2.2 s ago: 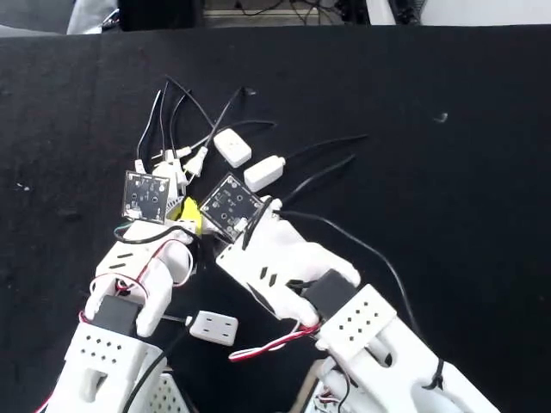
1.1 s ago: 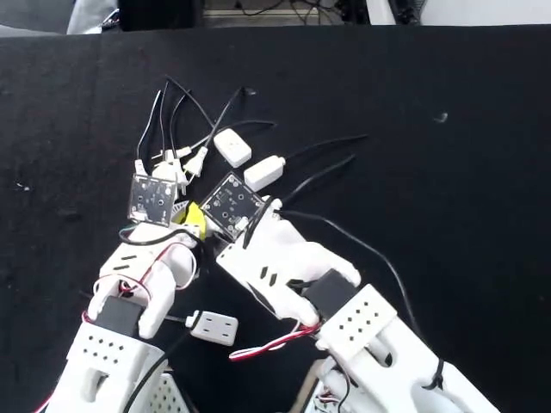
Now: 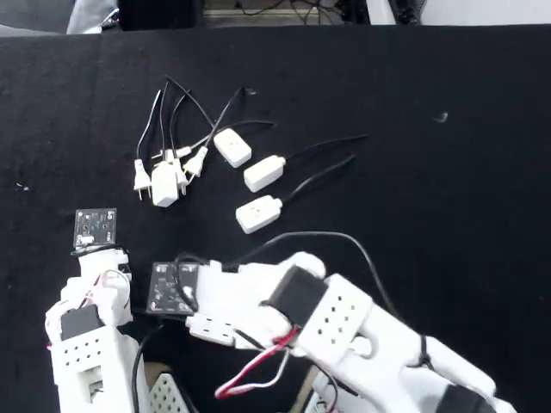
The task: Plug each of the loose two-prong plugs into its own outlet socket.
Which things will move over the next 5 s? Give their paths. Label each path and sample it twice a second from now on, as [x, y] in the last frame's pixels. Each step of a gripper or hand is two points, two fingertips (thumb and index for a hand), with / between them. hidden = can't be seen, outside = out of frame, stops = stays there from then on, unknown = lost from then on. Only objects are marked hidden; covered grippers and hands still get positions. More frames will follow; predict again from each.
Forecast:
white two-prong plug: [246, 339] [245, 333] [242, 331] [238, 328] [238, 326] [238, 325] [236, 324] stops
left gripper: [99, 261]/[108, 261] [93, 268]/[101, 266] [69, 278]/[77, 274] stops
right gripper: [245, 347]/[249, 331] [244, 341]/[248, 326] [241, 338]/[245, 323] [238, 336]/[241, 320] [238, 334]/[242, 319] [238, 333]/[242, 317] [236, 332]/[239, 316] stops

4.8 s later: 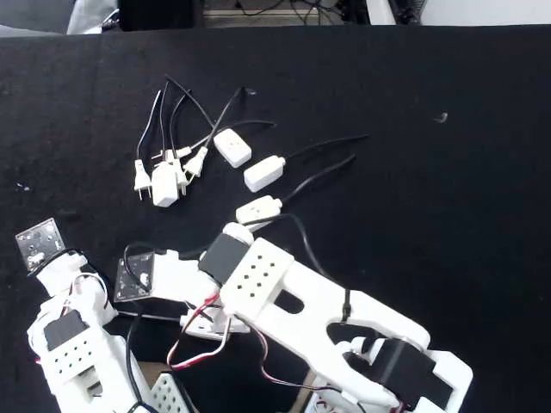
white two-prong plug: [234, 324] [235, 316] [235, 316] [235, 326] [232, 324] [216, 321] [214, 323] [215, 329] [212, 335] stops
left gripper: [69, 278]/[77, 274] [69, 278]/[77, 274] [69, 278]/[77, 274] [69, 278]/[77, 274] [69, 278]/[77, 274] [61, 282]/[69, 278] stops
right gripper: [235, 331]/[238, 316] [236, 324]/[238, 308] [236, 324]/[238, 308] [236, 334]/[238, 318] [233, 331]/[236, 316] [217, 329]/[220, 313] [215, 331]/[218, 315] [216, 337]/[218, 321] [213, 342]/[215, 327] stops

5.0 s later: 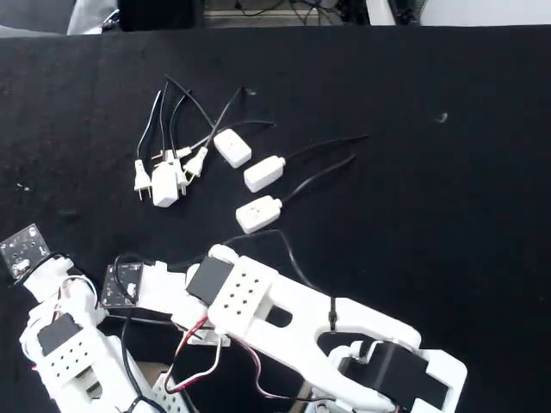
white two-prong plug: [214, 336] [214, 336] [223, 337] [232, 342] [240, 340] [252, 348] [263, 354] [259, 324] [255, 293] [252, 276] [248, 268]
left gripper: [58, 284]/[65, 280] [58, 284]/[65, 280] [58, 284]/[65, 280] [58, 284]/[65, 280] [58, 284]/[65, 280] [58, 284]/[65, 280] [58, 284]/[65, 280] [58, 284]/[65, 280] [58, 284]/[65, 280] [61, 280]/[69, 276] [66, 273]/[74, 270]
right gripper: [214, 343]/[217, 328] [214, 343]/[217, 328] [223, 345]/[226, 330] [232, 350]/[235, 335] [240, 348]/[244, 332] [252, 356]/[256, 340] [262, 361]/[267, 346] [258, 331]/[264, 317] [254, 301]/[261, 287] [250, 284]/[258, 270] [246, 275]/[255, 262]

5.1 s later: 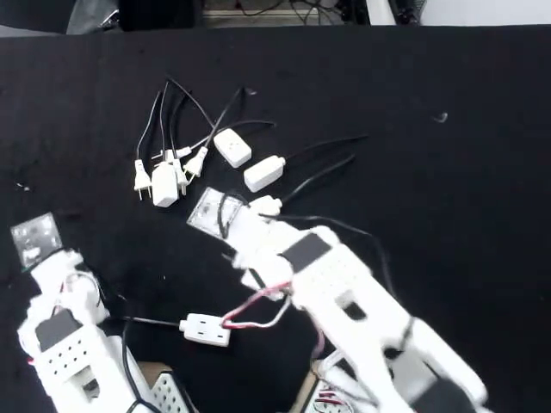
white two-prong plug: [247, 266] [237, 254] [226, 242] [218, 233] [218, 230] [214, 223] hidden hidden hidden hidden [211, 231]
left gripper: [67, 272]/[75, 268] [115, 242]/[122, 241] [162, 213]/[170, 214] [201, 192]/[208, 194] [191, 193]/[198, 195] [181, 182]/[188, 183] [190, 183]/[197, 185] [190, 190]/[198, 192] [190, 194]/[198, 195] [185, 196]/[193, 197] [148, 197]/[157, 197]
right gripper: [245, 274]/[254, 260] [235, 261]/[244, 248] [224, 249]/[233, 236] [216, 240]/[225, 227] [216, 237]/[225, 224] [214, 237]/[223, 225] [216, 248]/[226, 235] stops

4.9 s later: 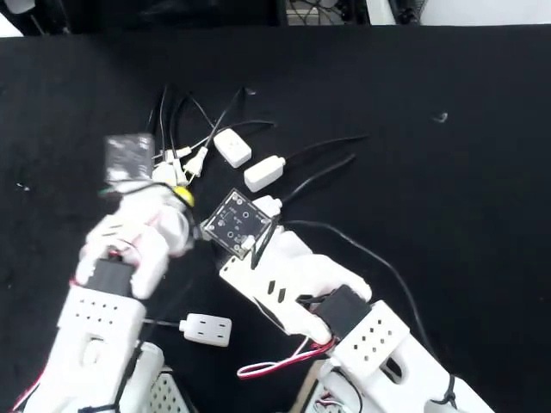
white outlet socket with cord: [206, 330] [206, 330] [205, 330] [204, 329] [202, 328] [243, 330] [243, 330] [243, 330] [243, 330] [243, 330] [221, 309]
white two-prong plug: [211, 231] hidden [241, 337] [224, 326] [208, 316] [257, 279] [250, 302] [245, 313] [243, 317] [273, 258] [283, 254]
left gripper: [170, 187]/[179, 187] [81, 239]/[90, 236] [77, 276]/[86, 273] [59, 290]/[67, 286] [41, 303]/[48, 298] [121, 244]/[130, 244] [45, 281]/[53, 276] [36, 295]/[43, 290] [38, 297]/[45, 292] [48, 293]/[54, 288] [50, 292]/[57, 286]
right gripper: [209, 239]/[219, 226] [230, 286]/[237, 272] [242, 345]/[244, 329] [225, 334]/[227, 319] [208, 324]/[210, 308] [258, 286]/[261, 271] [252, 309]/[254, 294] [247, 321]/[249, 305] [245, 325]/[247, 309] [272, 266]/[279, 252] [281, 261]/[289, 248]
human hand: outside outside outside outside outside outside outside outside outside [112, 47]/[126, 65] [107, 83]/[120, 100]

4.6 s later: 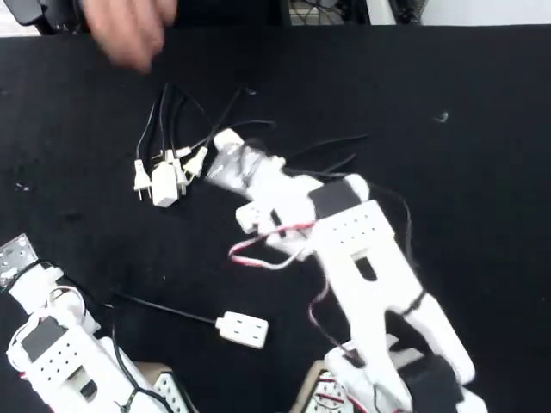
white outlet socket with cord: [243, 330] [215, 304] [187, 279] [165, 258] stops
white two-prong plug: [281, 244] [284, 256] [287, 269] [289, 275] [287, 257] [286, 254] [289, 250] [276, 249] [265, 257] [248, 245] [231, 230]
left gripper: [50, 292]/[57, 286] [50, 292]/[57, 286] [50, 292]/[57, 286] [50, 292]/[57, 286] [50, 292]/[57, 286] [50, 292]/[57, 286] [50, 292]/[57, 286] [45, 259]/[53, 255] [30, 224]/[39, 220] [80, 218]/[88, 216] [143, 218]/[151, 218]
right gripper: [279, 251]/[287, 237] [282, 264]/[290, 250] [285, 276]/[293, 263] [287, 283]/[295, 269] [286, 264]/[292, 250] [285, 261]/[291, 247] [288, 257]/[294, 243] [274, 256]/[281, 242] [265, 265]/[269, 249] [248, 253]/[252, 238] [230, 238]/[236, 223]
human hand: [112, 47]/[126, 65] [105, 92]/[119, 109] [98, 136]/[112, 154] [86, 163]/[97, 187] [52, 117]/[48, 175] [88, 180]/[91, 234] [107, 186]/[111, 226] [203, 49]/[220, 76] outside outside outside

